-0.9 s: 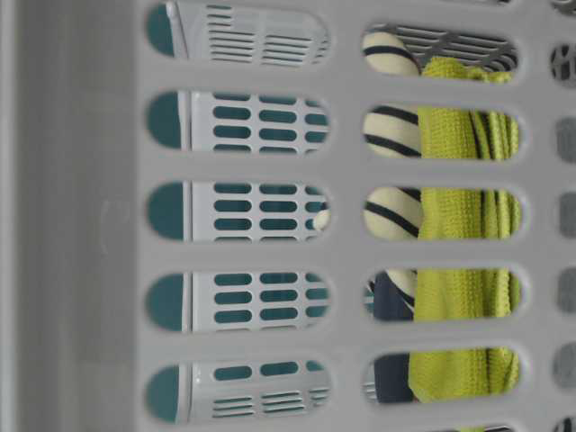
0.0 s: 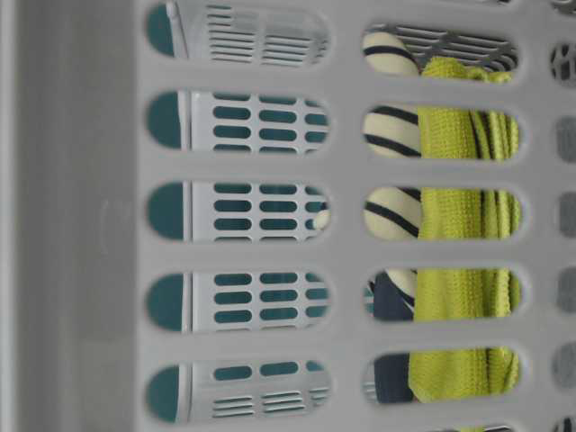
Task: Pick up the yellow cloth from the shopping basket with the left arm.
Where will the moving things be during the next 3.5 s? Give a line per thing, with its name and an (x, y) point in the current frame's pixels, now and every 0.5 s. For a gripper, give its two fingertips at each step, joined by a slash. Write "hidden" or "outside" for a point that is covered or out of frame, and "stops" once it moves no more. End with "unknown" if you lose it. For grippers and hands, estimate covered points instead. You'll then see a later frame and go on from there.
yellow cloth: (468, 241) (468, 241) (471, 242) (471, 243) (273, 225) hidden hidden hidden
black robot gripper: outside (254, 243)/(243, 256) (465, 220)/(468, 255) (490, 230)/(489, 248) (266, 220)/(263, 222) outside outside outside

